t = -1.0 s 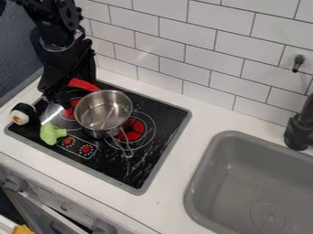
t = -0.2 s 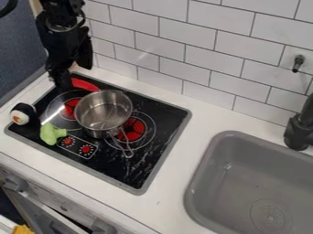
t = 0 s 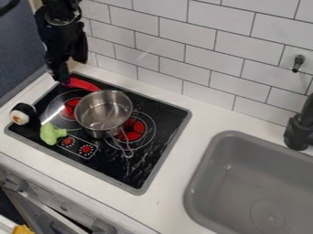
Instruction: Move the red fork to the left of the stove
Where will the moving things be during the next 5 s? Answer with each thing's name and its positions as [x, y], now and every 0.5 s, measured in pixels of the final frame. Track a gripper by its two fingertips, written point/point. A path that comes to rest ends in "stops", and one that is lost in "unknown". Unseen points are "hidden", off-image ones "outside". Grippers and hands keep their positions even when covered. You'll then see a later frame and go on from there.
red-handled metal spoon: [94, 89] [94, 89] [94, 89] [94, 89] [93, 90] [96, 72] [106, 61] [127, 74] [137, 100] [154, 122] [161, 133]
black robot gripper: [65, 83]/[84, 62] [65, 89]/[84, 70] [70, 95]/[87, 78] [76, 94]/[85, 80] [77, 93]/[82, 84] [77, 76]/[83, 67] [88, 64]/[98, 54] [111, 70]/[130, 62] [133, 88]/[151, 86] [149, 110]/[166, 109] [152, 120]/[171, 119]

